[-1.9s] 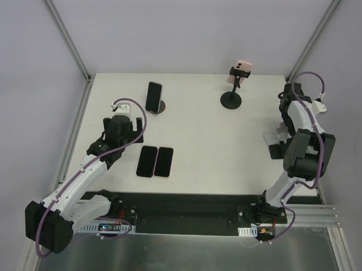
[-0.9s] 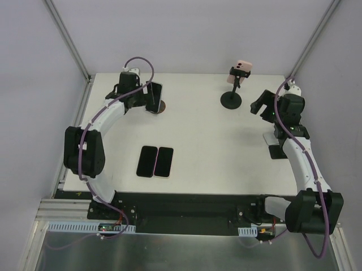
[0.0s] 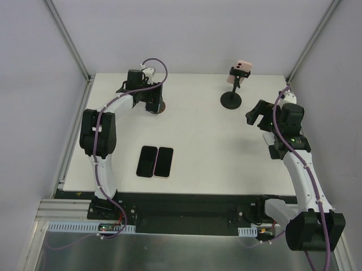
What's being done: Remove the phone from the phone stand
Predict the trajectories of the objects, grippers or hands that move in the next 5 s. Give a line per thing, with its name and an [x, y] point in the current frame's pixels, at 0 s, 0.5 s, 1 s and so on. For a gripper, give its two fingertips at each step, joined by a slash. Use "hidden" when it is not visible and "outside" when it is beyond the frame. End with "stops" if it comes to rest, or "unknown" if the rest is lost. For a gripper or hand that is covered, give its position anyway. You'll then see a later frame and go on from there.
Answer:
black phone with white rim: [154, 97] [154, 97] [152, 94] [144, 97] [132, 131] [130, 151] [128, 157] [128, 159] stops
robot's left gripper: [147, 95]/[162, 99] [150, 95]/[162, 98] [150, 93]/[161, 96] [139, 90]/[152, 93] [126, 130]/[141, 132] [125, 150]/[139, 151] [123, 158]/[137, 159] [123, 159]/[137, 161] [124, 159]/[138, 161] [122, 160]/[138, 161] [120, 152]/[136, 148]
robot's right gripper: [247, 114]/[265, 119] [246, 114]/[263, 119] [246, 114]/[263, 119] [245, 114]/[262, 119] [235, 118]/[252, 121] [232, 119]/[250, 121] stops

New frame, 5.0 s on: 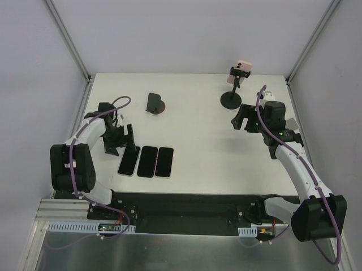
robot's left gripper: [120, 154]/[136, 149] [123, 161]/[138, 153] [118, 155]/[134, 148] [120, 158]/[135, 151] [124, 161]/[140, 153] [125, 160]/[140, 154] [122, 131]/[139, 126] [136, 114]/[150, 109] [144, 114]/[150, 107] [149, 110]/[151, 108] [150, 111]/[151, 109]

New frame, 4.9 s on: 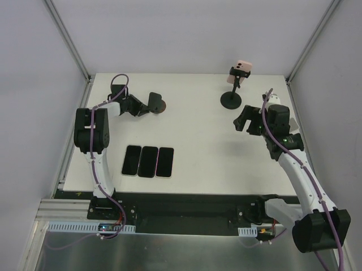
small dark phone stand with round wooden base: [157, 103] [162, 110] [176, 116] [182, 118] [187, 121] [194, 124] [238, 117] [267, 115] [267, 119] stops
robot's left gripper: [150, 110]/[151, 108] [155, 114]/[155, 114] [167, 119]/[168, 119] [175, 121]/[175, 121] [177, 121]/[177, 121] [174, 123]/[179, 117] [150, 116]/[165, 111] [130, 131]/[148, 130] stops
robot's right gripper: [235, 121]/[253, 124] [222, 118]/[238, 119] [200, 120]/[215, 118] [186, 122]/[197, 120] [183, 118]/[187, 117] [192, 120]/[192, 120] [243, 112]/[243, 112] [270, 107]/[270, 107] [267, 114]/[267, 114] [267, 115]/[273, 116] [264, 102]/[279, 102]

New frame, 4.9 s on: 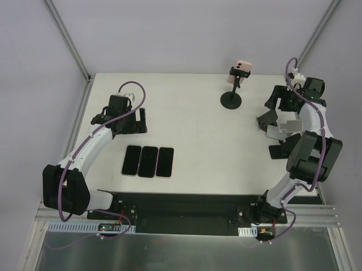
robot's right gripper: [266, 104]/[280, 106] [244, 91]/[259, 90] [263, 101]/[279, 106] [272, 105]/[288, 113] [265, 113]/[281, 119] [262, 119]/[278, 124] [264, 115]/[280, 120] [261, 99]/[278, 104] [236, 78]/[254, 80] [232, 79]/[244, 80] [234, 77]/[239, 77]

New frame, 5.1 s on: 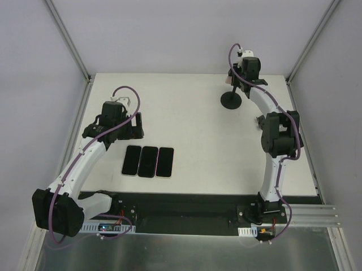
pink phone: [237, 73] [211, 97] [207, 115] [203, 133] [203, 135] [203, 135] [203, 135] [203, 136] [205, 140] stops
tall black clamp phone stand: [233, 91] [213, 117] [211, 133] [209, 149] [209, 151] [209, 151] [209, 151] [208, 148] stops
robot's left gripper: [124, 134]/[143, 133] [126, 130]/[145, 135] [147, 126]/[160, 137] [155, 112]/[165, 126] [150, 108]/[162, 122] [134, 108]/[151, 119] [134, 113]/[153, 124] [145, 115]/[161, 130] [169, 123]/[180, 140] [186, 124]/[195, 142] [186, 125]/[195, 142]
robot's right gripper: [233, 79]/[238, 79] [211, 104]/[214, 101] [200, 135]/[202, 130] [204, 146]/[209, 132] [208, 125]/[222, 112] [199, 121]/[220, 118] [197, 126]/[208, 125] [200, 127]/[201, 126] [202, 132]/[204, 131] stops

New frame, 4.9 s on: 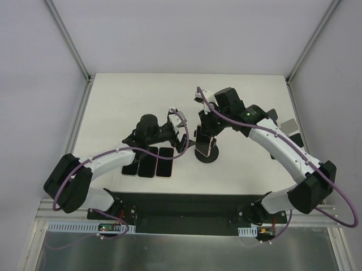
pink phone: [205, 139] [205, 136] [205, 133] [205, 130] [203, 130] [202, 130] [201, 129] [201, 129] [201, 128] [199, 127] [196, 126]
robot's left gripper: [187, 125]/[196, 142] [185, 130]/[194, 148] [188, 130]/[200, 146] [189, 129]/[202, 144] [192, 122]/[205, 138] [192, 115]/[208, 126] [194, 113]/[214, 119] [194, 120]/[210, 125] [203, 122]/[204, 123] [203, 123]/[205, 124] [197, 120]/[199, 121]
robot's right gripper: [201, 132]/[203, 131] [203, 127]/[204, 127] [207, 122]/[209, 122] [208, 121]/[209, 121] [203, 115]/[210, 115] [208, 108]/[227, 107] [231, 128]/[250, 129] [224, 140]/[241, 138] [212, 142]/[226, 136] [200, 142]/[211, 135] [200, 143]/[200, 142]

